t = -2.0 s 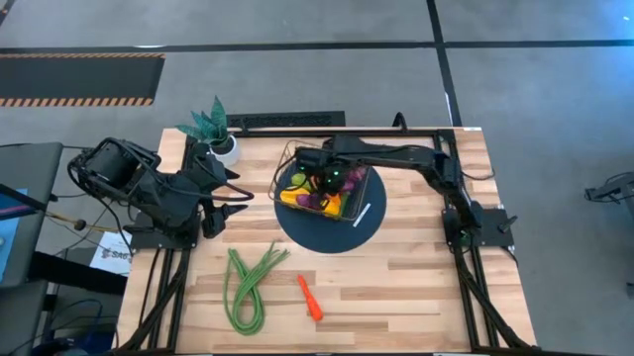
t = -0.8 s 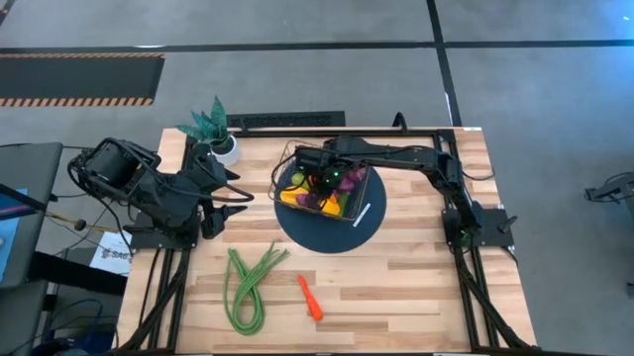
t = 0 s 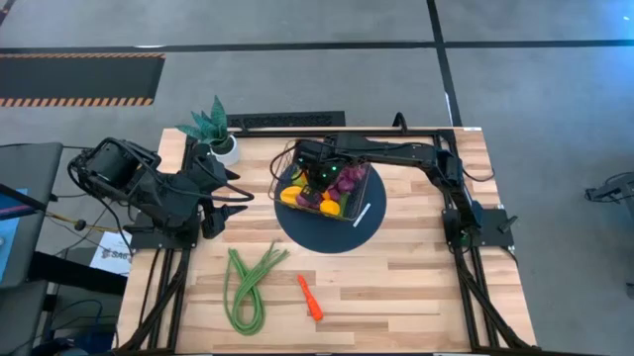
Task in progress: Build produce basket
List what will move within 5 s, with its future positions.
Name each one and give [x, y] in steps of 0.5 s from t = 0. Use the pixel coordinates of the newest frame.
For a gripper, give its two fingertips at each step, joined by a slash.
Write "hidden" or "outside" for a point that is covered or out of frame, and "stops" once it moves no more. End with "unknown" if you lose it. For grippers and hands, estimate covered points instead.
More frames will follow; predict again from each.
long orange pepper: [315, 184] [314, 183] [303, 187] [317, 192] [320, 195] [324, 196] stops
robot's right gripper: [314, 188]/[317, 183] [314, 186]/[317, 183] [304, 188]/[305, 187] [324, 194]/[325, 193] [325, 203]/[330, 195] [315, 197]/[323, 185] [317, 258]/[326, 245] [312, 299]/[325, 288] [306, 316]/[319, 305] [300, 304]/[312, 294] [303, 311]/[315, 301]

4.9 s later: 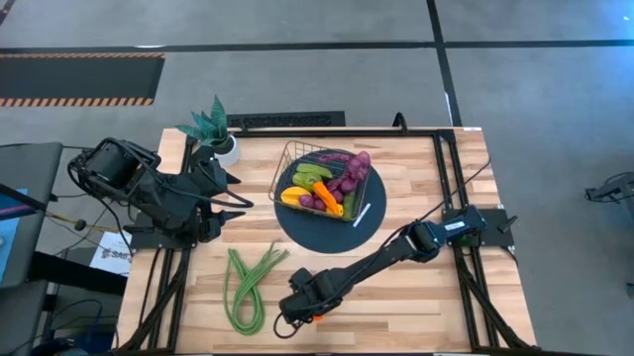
orange carrot: [311, 300] [312, 301] hidden hidden hidden [320, 195] stops
robot's left gripper: [240, 183]/[244, 212] [240, 183]/[244, 212] [240, 183]/[244, 212] [240, 183]/[244, 212] [239, 180]/[245, 208] [239, 180]/[246, 206] [239, 181]/[246, 208] [237, 208]/[244, 234] [243, 257]/[252, 277] [244, 270]/[255, 288] [250, 272]/[259, 289]
robot's right gripper: [303, 309]/[315, 299] [305, 312]/[314, 304] [314, 302]/[315, 301] [338, 202]/[340, 200] [321, 180]/[322, 178] [328, 199]/[329, 198] [325, 208]/[330, 195] [333, 198]/[342, 185] [352, 200]/[364, 187] [347, 227]/[358, 211] [351, 233]/[359, 215]

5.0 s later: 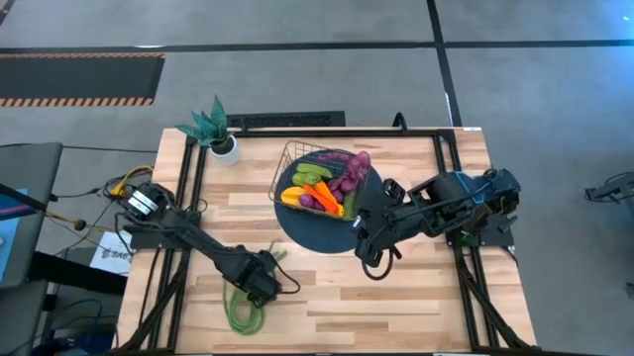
robot's left gripper: [250, 272]/[259, 289] [269, 276]/[269, 277] [261, 269]/[262, 274] [258, 265]/[263, 278] [253, 271]/[259, 283] [255, 276]/[255, 277] [257, 274]/[257, 275] [255, 276]/[258, 282] [244, 267]/[253, 274] [232, 286]/[244, 290] [240, 286]/[253, 288]
robot's right gripper: [351, 233]/[359, 215] [351, 234]/[359, 215] [350, 234]/[359, 215] [352, 238]/[360, 219] [353, 240]/[361, 221] [352, 240]/[360, 220] [352, 238]/[360, 219] [354, 239]/[361, 219] [357, 241]/[362, 220] [352, 214]/[356, 198] [353, 211]/[353, 195]

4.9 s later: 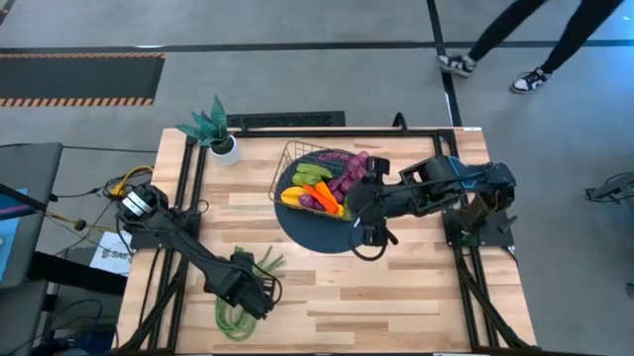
green long beans: [244, 296] [244, 296] [244, 296] [244, 295] [246, 276] [248, 202] [255, 143] [293, 137] [309, 180] [309, 190] [309, 190]
robot's left gripper: [241, 287]/[253, 289] [240, 284]/[252, 286] [238, 283]/[256, 284] [244, 278]/[257, 280] [257, 265]/[257, 265] [255, 197]/[255, 197] [241, 128]/[241, 128] [308, 131]/[308, 132] [310, 189]/[310, 189] [312, 188]/[312, 192] [322, 188]/[322, 194]
robot's right gripper: [352, 211]/[353, 195] [353, 211]/[353, 195] [353, 209]/[352, 193] [352, 200]/[352, 185] [351, 192]/[352, 179] [350, 190]/[353, 178] [365, 182]/[369, 172] [411, 171]/[414, 162] [418, 193]/[419, 182] [417, 200]/[417, 189] [421, 207]/[420, 195]

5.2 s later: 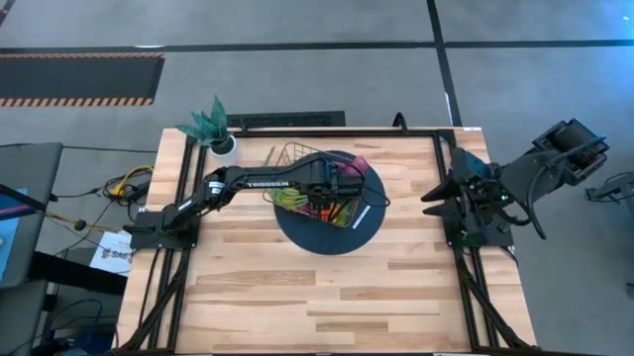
robot's left gripper: [320, 192]/[320, 199] [315, 185]/[317, 191] [292, 176]/[296, 182] [248, 189]/[249, 189] [257, 194]/[257, 194] [256, 190]/[256, 191] [244, 184]/[244, 184] [248, 199]/[248, 199] [258, 180]/[258, 180] [258, 175]/[261, 175] [258, 172]/[262, 170]
robot's right gripper: [424, 213]/[423, 201] [431, 225]/[428, 212] [431, 225]/[428, 211] [429, 221]/[426, 207] [426, 215]/[424, 202] [425, 215]/[424, 203] [424, 216]/[422, 203] [424, 216]/[422, 203] [424, 216]/[422, 203] [421, 217]/[420, 204] [413, 223]/[412, 212]

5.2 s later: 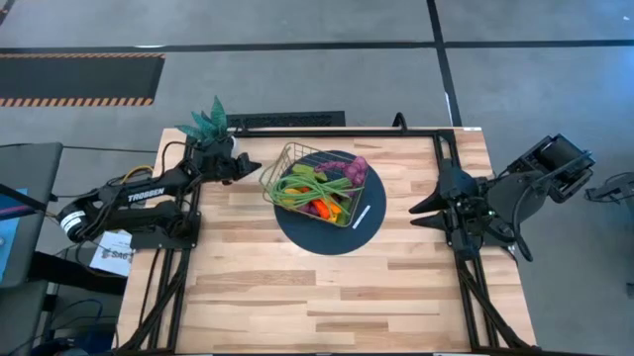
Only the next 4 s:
robot's left gripper: [258, 167]/[262, 165] [259, 178]/[263, 176] [263, 178]/[267, 175] [271, 176]/[273, 173] [271, 165]/[271, 165] [267, 142]/[267, 142] [274, 177]/[274, 177] [275, 169]/[275, 169] [274, 167]/[276, 170]

